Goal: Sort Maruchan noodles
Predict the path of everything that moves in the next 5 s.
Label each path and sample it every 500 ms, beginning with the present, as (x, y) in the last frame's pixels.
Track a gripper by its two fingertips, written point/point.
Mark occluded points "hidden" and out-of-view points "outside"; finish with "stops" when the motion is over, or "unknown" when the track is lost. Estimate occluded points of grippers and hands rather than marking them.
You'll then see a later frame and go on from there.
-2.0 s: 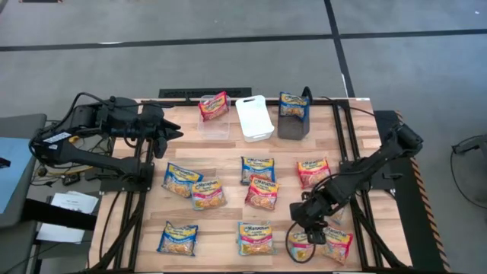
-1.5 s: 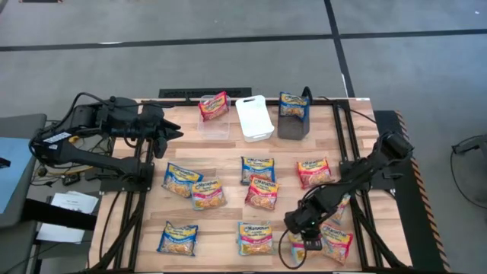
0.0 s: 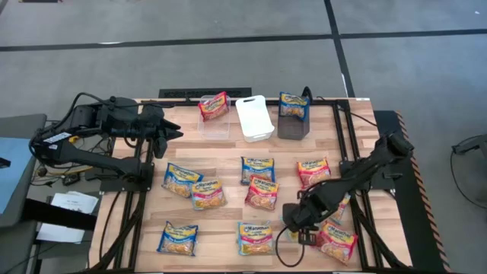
light blue and pink noodle packet: (298, 229) (284, 191) (264, 141) (255, 99) (252, 93) (249, 98) (248, 101) (247, 103) (247, 106) (247, 110) (247, 111)
robot's right gripper: (300, 225)/(300, 225) (287, 190)/(287, 190) (271, 138)/(271, 138) (262, 96)/(262, 96) (257, 88)/(257, 88) (254, 98)/(254, 98) (251, 99)/(252, 99) (250, 101)/(250, 101) (249, 103)/(252, 98) (254, 115)/(258, 109) (258, 139)/(259, 132)

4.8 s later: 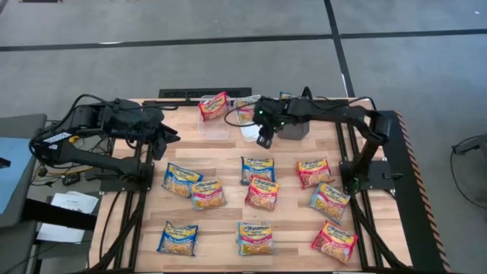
robot's right gripper: (259, 135)/(262, 129) (259, 135)/(260, 129) (260, 136)/(262, 130) (255, 144)/(257, 138) (247, 136)/(250, 131) (252, 131)/(255, 127) (255, 130)/(257, 125) (255, 131)/(258, 126) (254, 134)/(259, 126) (260, 138)/(265, 129) (266, 139)/(270, 129)

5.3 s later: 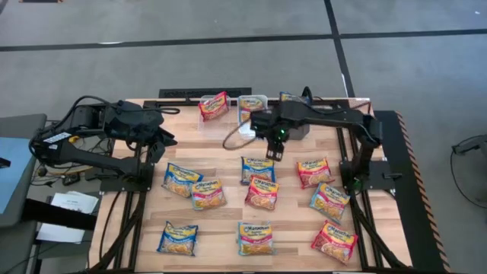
dark blue noodle packet: (258, 170) (258, 170) (258, 170) (258, 170) (258, 170) (258, 170) (257, 169) (258, 169) (264, 157) (272, 139) (287, 118)
robot's right gripper: (275, 149)/(278, 139) (294, 170)/(298, 159) (294, 190)/(298, 180) (273, 177)/(277, 167) (265, 167)/(268, 157) (260, 169)/(262, 158) (261, 169)/(262, 163) (262, 166)/(262, 165) (265, 156)/(265, 156) (276, 137)/(277, 136) (292, 112)/(292, 112)

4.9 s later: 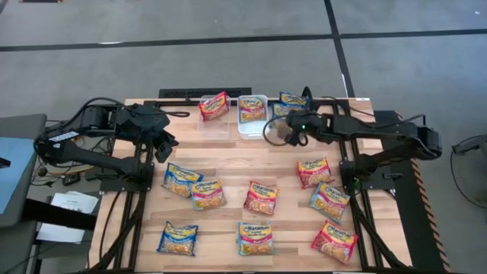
robot's left gripper: (175, 138)/(178, 143) (175, 137)/(178, 142) (175, 137)/(178, 142) (175, 137)/(178, 142) (175, 137)/(178, 142) (175, 137)/(178, 142) (175, 137)/(178, 142) (176, 134)/(179, 141) (193, 123)/(196, 132) (208, 142)/(209, 152) (223, 154)/(224, 163)
robot's right gripper: (289, 116)/(290, 116) (301, 103)/(302, 102) (295, 106)/(295, 106) (296, 108)/(297, 106) (295, 110)/(299, 103) (295, 109)/(300, 100) (296, 109)/(301, 100) (294, 110)/(299, 101) (288, 123)/(295, 114) (286, 150)/(291, 140) (286, 169)/(290, 157)

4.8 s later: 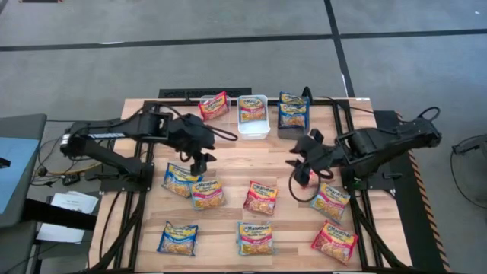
red noodle packet: (261, 198) (261, 198) (261, 198) (261, 198) (261, 199) (263, 198) (263, 195) (259, 193) (252, 191) (249, 190) (255, 188)
robot's left gripper: (215, 149)/(216, 159) (234, 162)/(235, 172) (248, 181)/(247, 191) (259, 188)/(258, 197) (262, 191)/(262, 200) (260, 191)/(260, 200) (257, 193)/(257, 197) (253, 194)/(253, 194) (247, 190)/(247, 190) (247, 188)/(247, 188) (252, 186)/(252, 186)
robot's right gripper: (286, 162)/(290, 152) (287, 175)/(290, 164) (289, 185)/(290, 173) (289, 186)/(290, 174) (289, 186)/(290, 174) (289, 186)/(290, 174) (288, 187)/(289, 174) (285, 180)/(288, 169) (279, 151)/(284, 143) (282, 150)/(286, 143) (276, 157)/(279, 151)

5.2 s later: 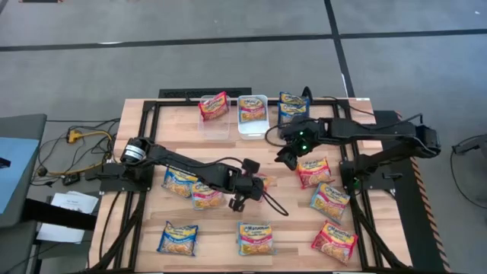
red noodle packet: (258, 186) (259, 184) (260, 182) (259, 182) (259, 182) (259, 181) (258, 181) (258, 181) (257, 180) (255, 177) (254, 175)
robot's left gripper: (254, 185)/(254, 185) (257, 182)/(257, 182) (258, 179)/(258, 179) (258, 178)/(258, 178) (258, 177)/(258, 177) (250, 164)/(250, 164) (230, 135)/(230, 135) (211, 120)/(212, 122) (221, 128)/(222, 134) (235, 146)/(235, 152) (241, 147)/(240, 154)
robot's right gripper: (275, 162)/(277, 155) (269, 169)/(272, 161) (266, 171)/(269, 163) (261, 177)/(263, 171) (262, 176)/(262, 175) (265, 176)/(265, 176) (268, 176)/(268, 176) (268, 176)/(268, 176) (268, 176)/(268, 175) (264, 171)/(264, 170) (264, 169)/(264, 169)

